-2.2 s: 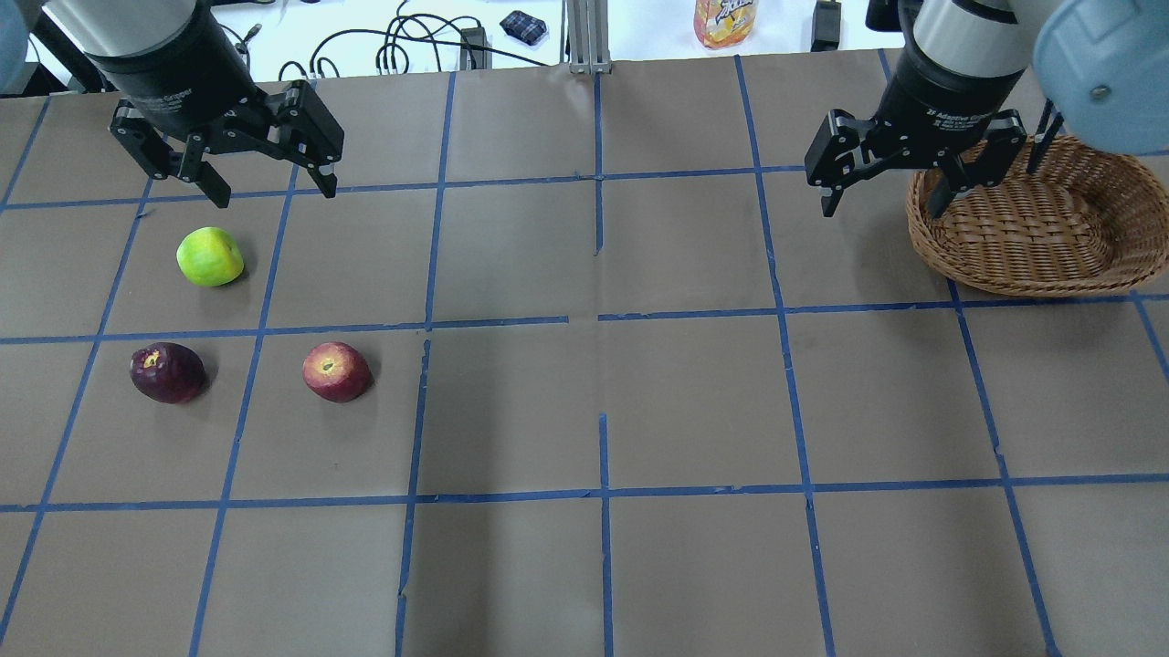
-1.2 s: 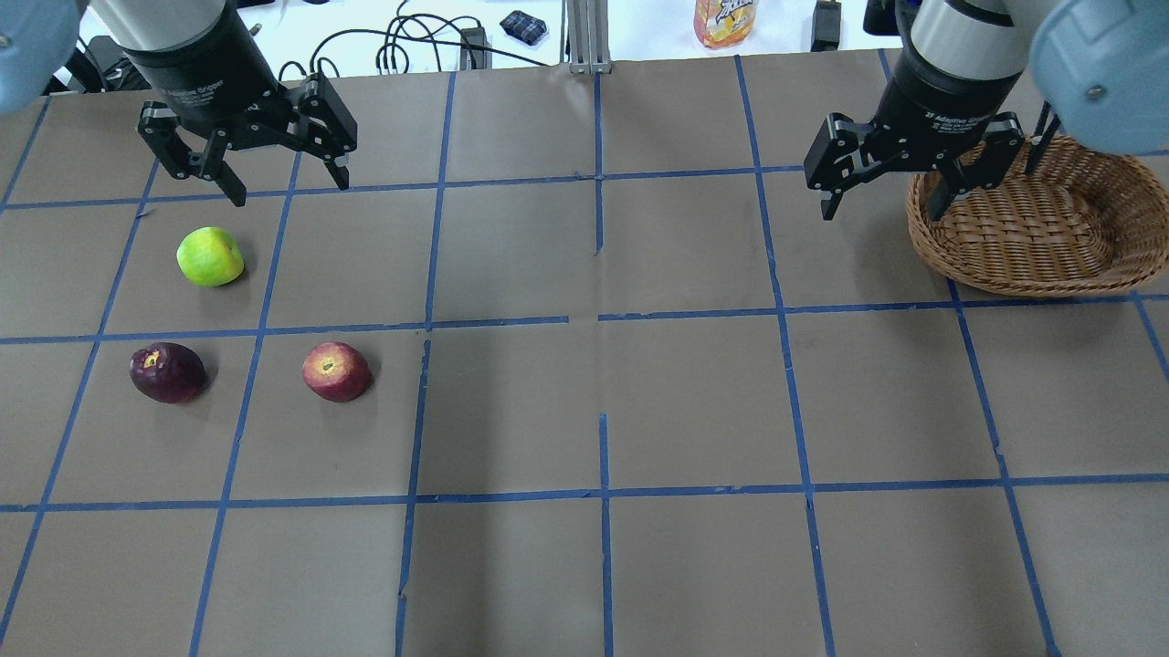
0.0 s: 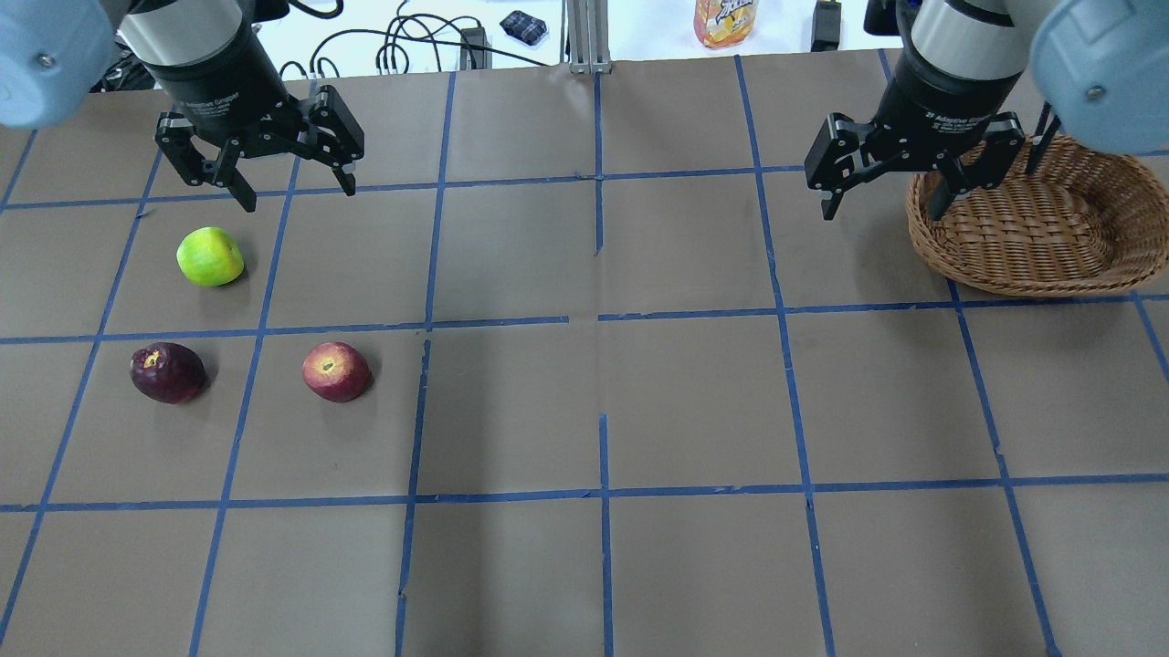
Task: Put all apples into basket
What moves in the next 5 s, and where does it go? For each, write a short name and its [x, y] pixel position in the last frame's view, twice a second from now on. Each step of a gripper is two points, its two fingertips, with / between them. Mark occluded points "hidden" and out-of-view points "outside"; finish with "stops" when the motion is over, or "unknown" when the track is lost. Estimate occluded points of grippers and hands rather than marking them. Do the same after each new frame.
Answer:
red apple: [336, 372] [336, 372] [336, 372] [336, 372] [336, 373] [345, 364] [372, 330] [453, 301] [569, 294] [601, 305] [601, 305]
robot's left gripper: [258, 206]/[349, 191] [261, 232]/[345, 219] [269, 295]/[343, 283] [270, 341]/[336, 330] [289, 366]/[353, 352] [310, 386]/[370, 372] [314, 353]/[365, 341] [435, 304]/[486, 285] [557, 309]/[607, 292] [560, 300]/[623, 281] [367, 213]/[435, 201]
robot's right gripper: [830, 213]/[927, 214] [829, 213]/[927, 214] [830, 213]/[927, 214] [829, 224]/[925, 225] [829, 227]/[925, 228] [828, 226]/[924, 228] [829, 226]/[925, 228] [828, 221]/[924, 223] [823, 193]/[916, 194] [804, 218]/[890, 220] [740, 203]/[819, 207]

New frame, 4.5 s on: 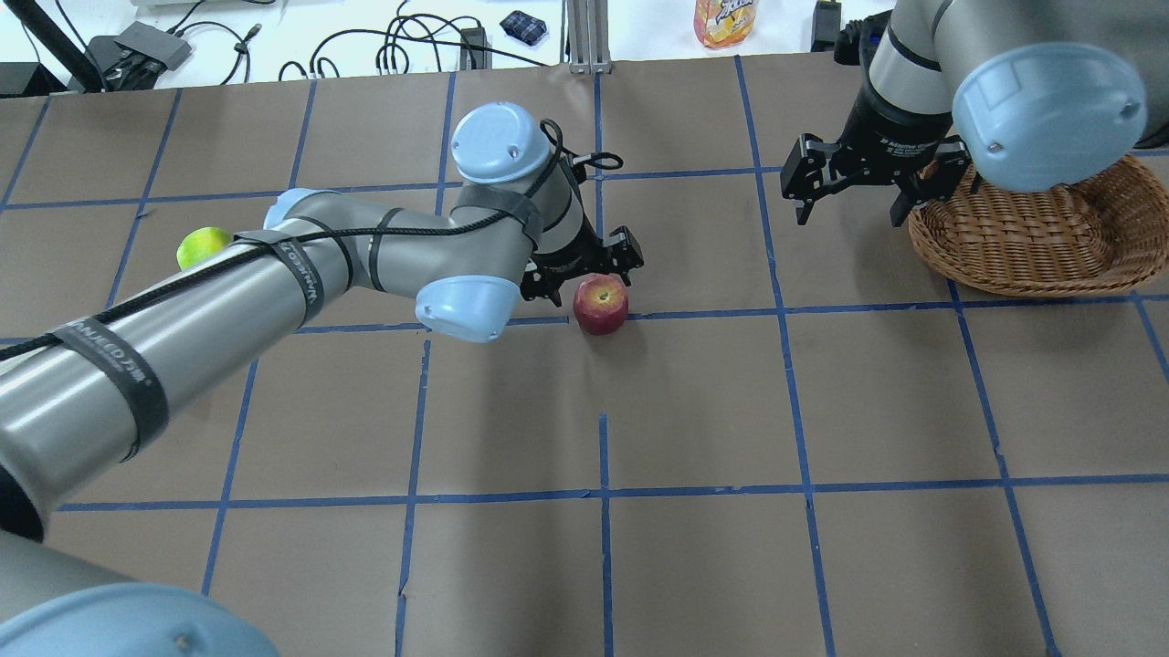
red apple: [601, 305] [601, 305] [601, 305] [601, 305] [601, 305] [613, 287] [673, 256] [862, 201] [1009, 200] [1080, 202] [1093, 206]
dark purple apple: hidden hidden [168, 372] [168, 372] [168, 372] [171, 348] [198, 320] [305, 290] [468, 275] [570, 269] [575, 250]
robot's left gripper: [557, 297]/[620, 278] [359, 212]/[427, 200] [146, 252]/[210, 250] [116, 331]/[172, 331] [138, 361]/[192, 363] [141, 368]/[188, 377] [172, 323]/[216, 332] [280, 297]/[330, 297] [446, 282]/[498, 277] [553, 274]/[605, 265] [564, 279]/[627, 267]
robot's right gripper: [803, 217]/[889, 219] [736, 203]/[815, 207] [606, 238]/[676, 249] [579, 275]/[644, 285] [574, 292]/[637, 301] [574, 297]/[624, 304] [634, 244]/[689, 254] [840, 190]/[901, 196] [981, 198]/[1039, 192] [1057, 206]/[1111, 193] [1072, 203]/[1126, 189]

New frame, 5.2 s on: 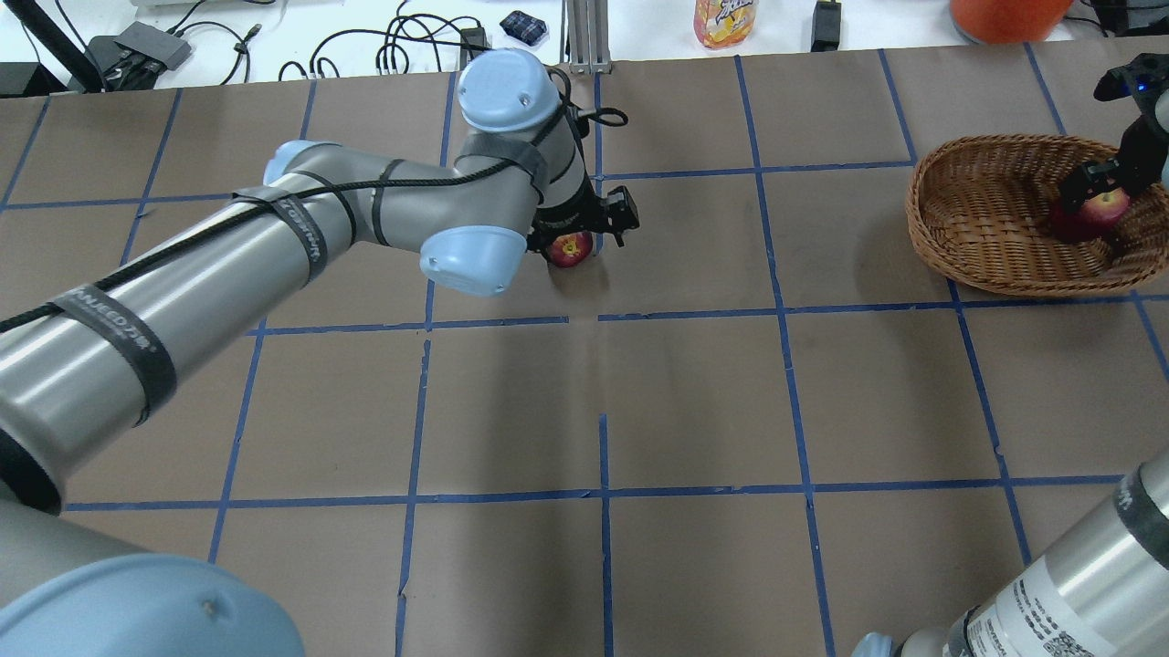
dark purple apple: [568, 239] [569, 244] [570, 245] [569, 245] [568, 243] [568, 243] [568, 244] [594, 232] [631, 215] [719, 200] [856, 189]
green apple: hidden hidden [210, 257] [210, 257] [210, 257] [210, 257] [209, 257] [246, 261] [299, 266] [379, 272] [484, 280]
robot's left gripper: [550, 253]/[615, 238] [423, 165]/[491, 145] [202, 170]/[264, 157] [128, 216]/[182, 210] [149, 243]/[202, 233] [171, 258]/[223, 239] [185, 282]/[234, 261] [187, 276]/[227, 261] [247, 280]/[286, 261] [393, 288]/[435, 262] [544, 292]/[588, 269]
robot's right gripper: [1072, 204]/[1130, 189] [1068, 192]/[1137, 176] [917, 161]/[991, 145] [707, 170]/[781, 165] [599, 206]/[667, 207] [542, 223]/[606, 226] [539, 238]/[600, 242] [542, 254]/[601, 257] [562, 244]/[617, 246] [720, 183]/[782, 189] [907, 157]/[970, 164]

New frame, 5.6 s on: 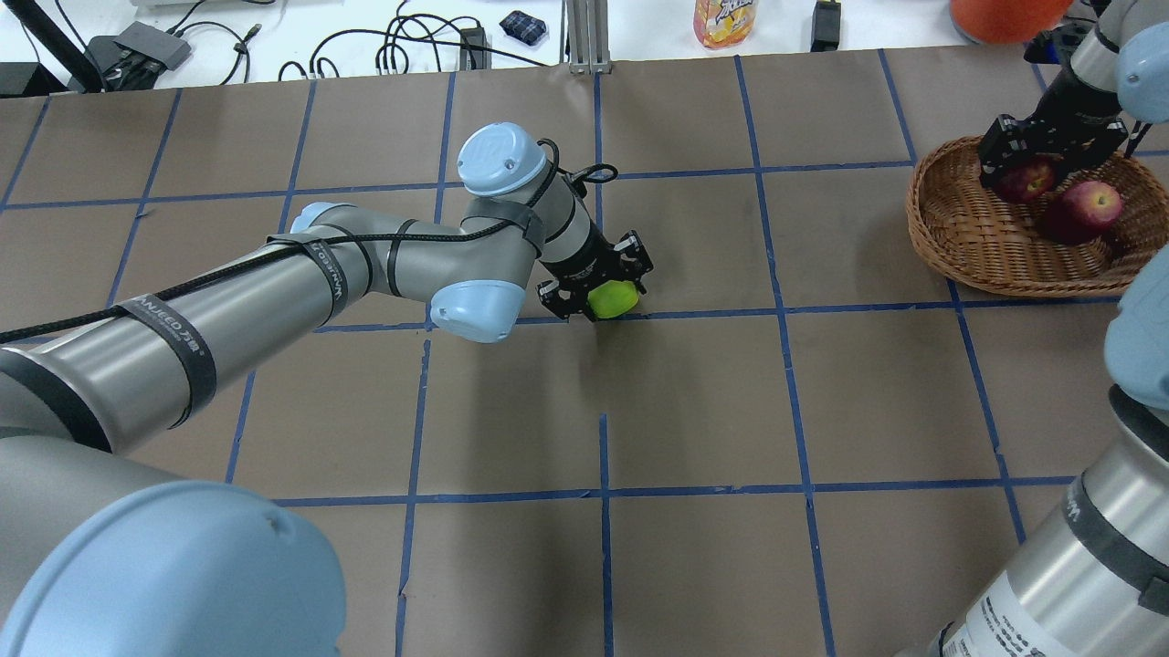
dark purple apple: [1023, 175] [1027, 201] [1027, 207] [1025, 204] [1025, 203] hidden hidden hidden [1025, 203] [1025, 203] hidden
green apple: [612, 290] [615, 285] [616, 283] [616, 283] [616, 283] [616, 283] [616, 283] [616, 283] [616, 283] [624, 274] [682, 235]
robot's left gripper: [594, 316]/[639, 290] [549, 267]/[605, 233] [423, 223]/[490, 204] [294, 251]/[377, 243] [279, 252]/[372, 246] [261, 235]/[356, 217] [240, 242]/[337, 227] [238, 233]/[335, 220] [237, 232]/[335, 220] [236, 230]/[335, 217] [235, 223]/[334, 210]
robot's right gripper: [988, 182]/[1047, 185] [1001, 203]/[1058, 206] [1003, 197]/[1070, 201] [916, 159]/[988, 159] [736, 164]/[809, 168] [622, 203]/[690, 210] [580, 240]/[646, 238] [581, 260]/[645, 256] [588, 289]/[649, 285] [589, 299]/[639, 296] [648, 249]/[703, 249]

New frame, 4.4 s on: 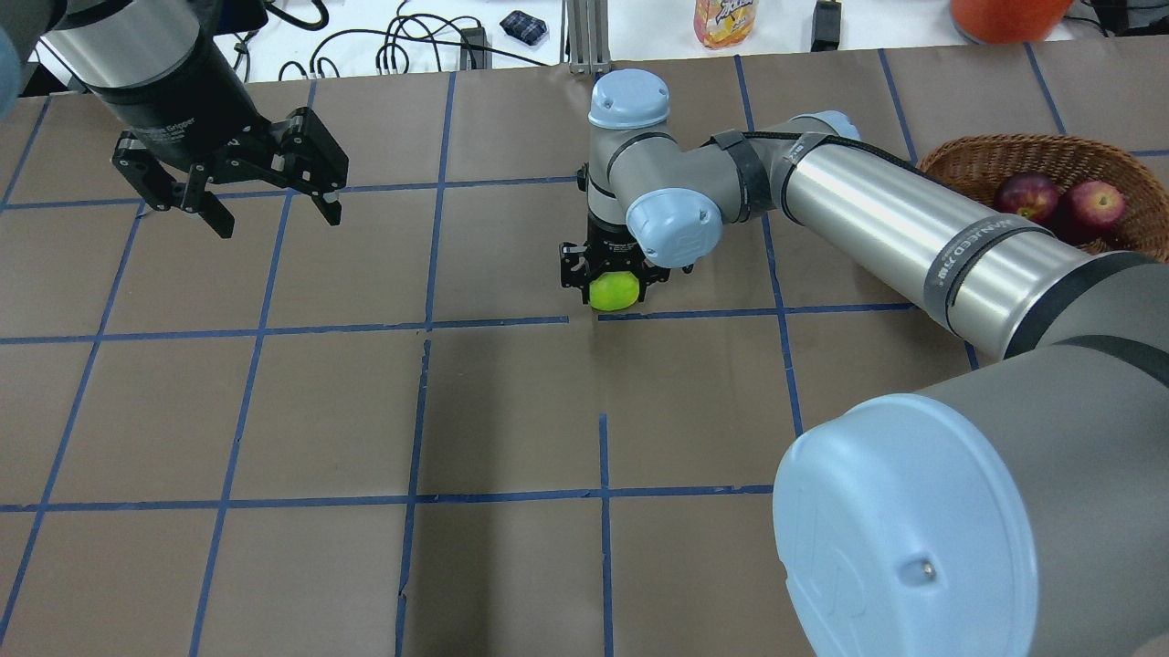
green apple: [616, 283] [649, 246] [834, 196] [965, 176] [994, 194] [983, 219] [975, 237] stops
robot's left gripper: [236, 231]/[334, 218] [235, 224]/[333, 211] [230, 218]/[330, 205] [221, 211]/[322, 198] [225, 214]/[324, 201] [224, 215]/[324, 201] [226, 213]/[326, 200] [220, 211]/[320, 197] stops
robot's right gripper: [587, 300]/[643, 297] [615, 266]/[667, 265] [813, 198]/[871, 199] [940, 187]/[997, 184] [962, 206]/[1017, 201] [961, 201]/[1030, 196] [933, 168]/[1016, 166] [863, 183]/[961, 190] [856, 233]/[958, 241] [835, 234]/[938, 236] [827, 230]/[930, 230]

